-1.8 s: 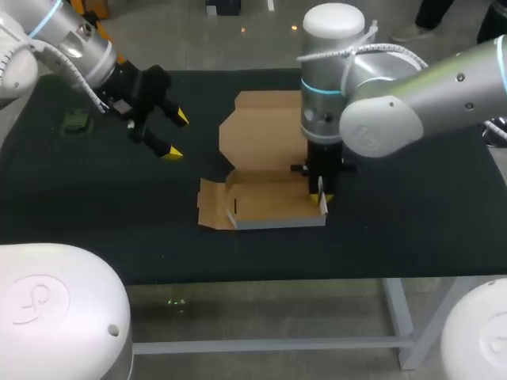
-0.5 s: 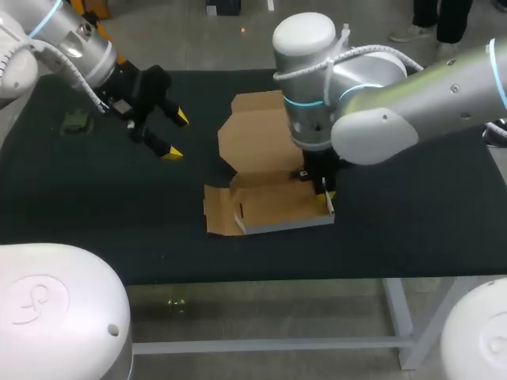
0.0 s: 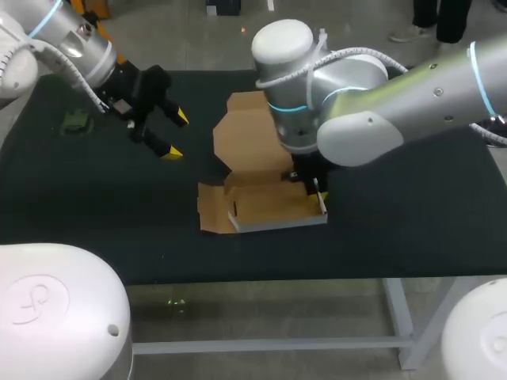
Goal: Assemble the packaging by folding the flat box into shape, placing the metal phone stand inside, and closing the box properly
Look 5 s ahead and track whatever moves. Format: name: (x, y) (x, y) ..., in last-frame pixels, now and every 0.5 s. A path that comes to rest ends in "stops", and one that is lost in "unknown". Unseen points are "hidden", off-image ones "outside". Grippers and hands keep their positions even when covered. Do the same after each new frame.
robot's left gripper: (177, 136) (177, 136) (177, 136) (177, 136) (177, 137) (171, 143) (174, 166) (163, 168) (171, 182) (178, 183) (187, 195)

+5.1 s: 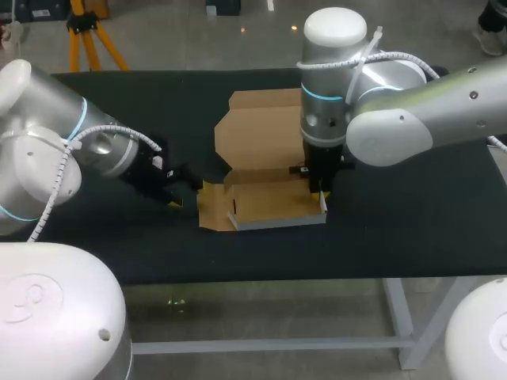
robot's left gripper: (189, 195) (196, 199) (203, 203) (212, 194) (222, 186) (204, 181) (178, 187) (183, 196) (196, 202) (204, 198) (214, 195)

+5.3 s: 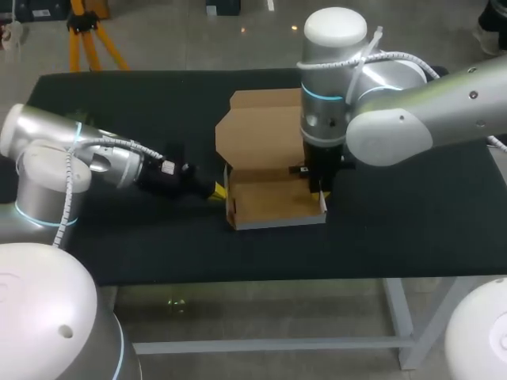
robot's left gripper: (219, 193) (223, 194) (227, 194) (231, 192) (231, 192) (233, 191) (236, 191) (237, 191) (233, 191) (233, 192) (234, 196)

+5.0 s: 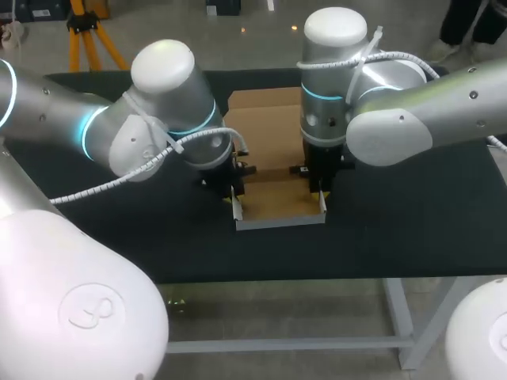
cardboard box: (273, 158) (273, 158) (273, 158) (272, 158) (272, 158) (272, 159) (270, 160) (266, 161) (261, 159) (258, 157) (257, 157)
robot's left gripper: (234, 196) (234, 198) (233, 198) (233, 198) (233, 198) (231, 198) (226, 198) (221, 199) (220, 196) (215, 194) (216, 193)
robot's right gripper: (323, 195) (323, 195) (323, 195) (322, 184) (335, 179) (351, 179) (353, 185) (376, 194) stops

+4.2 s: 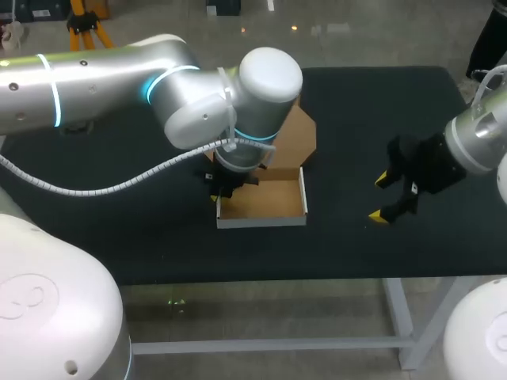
robot's left gripper: (217, 195) (216, 194) (215, 195) (216, 189) (211, 185) (186, 186) (159, 184) (142, 181) (139, 187) (134, 180) (129, 180)
robot's right gripper: (381, 198) (379, 197) (377, 196) (376, 195) (379, 192) (389, 183) (405, 173) (422, 166) (435, 169) (444, 170) (441, 169)

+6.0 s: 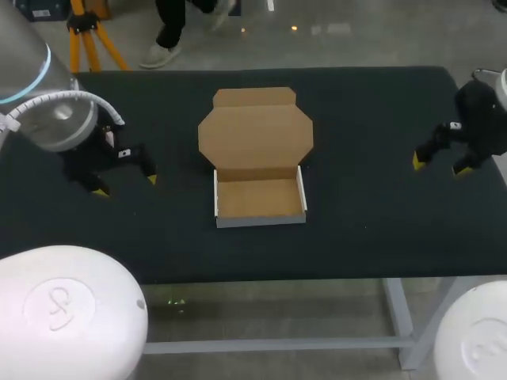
robot's left gripper: (126, 182) (124, 182) (121, 183) (115, 184) (100, 187) (102, 182) (103, 181) (104, 173) (95, 166) (82, 164) (77, 162)

